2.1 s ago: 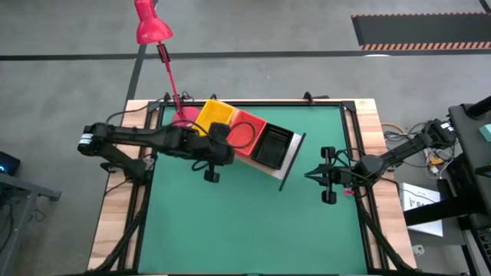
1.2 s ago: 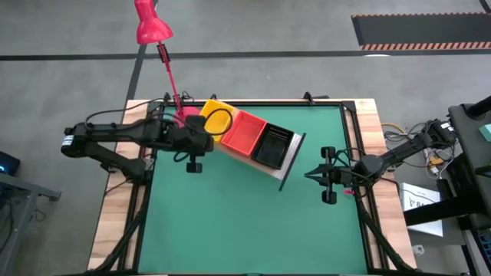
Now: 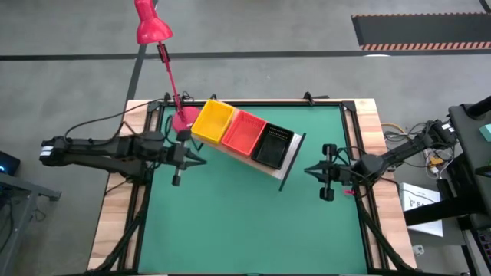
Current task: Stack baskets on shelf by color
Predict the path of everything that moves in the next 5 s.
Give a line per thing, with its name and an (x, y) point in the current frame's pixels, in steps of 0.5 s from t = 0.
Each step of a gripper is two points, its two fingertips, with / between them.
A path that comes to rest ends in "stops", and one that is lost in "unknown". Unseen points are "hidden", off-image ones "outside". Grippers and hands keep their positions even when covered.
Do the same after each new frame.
robot's left gripper: (207, 162)/(207, 162) (197, 160)/(197, 160) (193, 159)/(193, 159) (186, 157)/(186, 157) stops
robot's right gripper: (304, 171)/(304, 171) (309, 160)/(309, 160) (315, 159)/(315, 159) stops

